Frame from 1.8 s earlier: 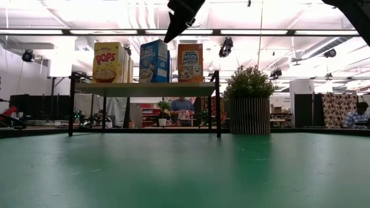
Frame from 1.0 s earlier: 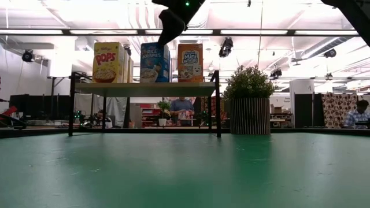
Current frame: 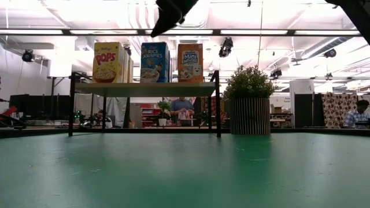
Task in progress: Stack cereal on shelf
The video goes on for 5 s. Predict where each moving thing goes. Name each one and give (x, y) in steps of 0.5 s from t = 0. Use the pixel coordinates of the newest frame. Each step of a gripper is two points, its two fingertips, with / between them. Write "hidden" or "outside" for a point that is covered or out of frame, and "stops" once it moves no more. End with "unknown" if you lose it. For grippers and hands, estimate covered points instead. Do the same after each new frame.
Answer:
robot's left gripper: outside outside outside outside outside outside outside outside outside (77, 2)/outside outside
robot's right gripper: (153, 38)/(153, 38) (147, 30)/(147, 30) (154, 42)/(154, 42) (154, 43)/(154, 43) (155, 43)/(155, 43) (153, 28)/(153, 28) (157, 9)/(157, 9) (192, 16)/(192, 16) (232, 15)/(232, 15) (261, 18)/(261, 18) (255, 21)/(255, 21)

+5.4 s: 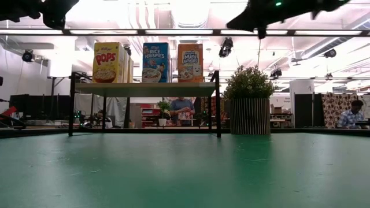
robot's right gripper: (227, 25)/(227, 25) (206, 38)/(206, 38) (202, 52)/(202, 52) (201, 54)/(201, 54) (202, 55)/(202, 55) (197, 42)/(197, 42) (196, 47)/(196, 47) (197, 49)/(197, 49) (198, 50)/(198, 50) (199, 43)/(199, 43) (193, 29)/(193, 29)

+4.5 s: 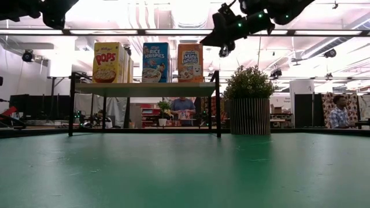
robot's left gripper: outside (80, 0)/outside (79, 3)/outside stops
robot's right gripper: (199, 43)/(199, 43) (193, 29)/(193, 29) (214, 19)/(214, 19) (256, 15)/(256, 15) (292, 0)/(292, 0) (287, 33)/(287, 33) (287, 60)/(287, 60) stops

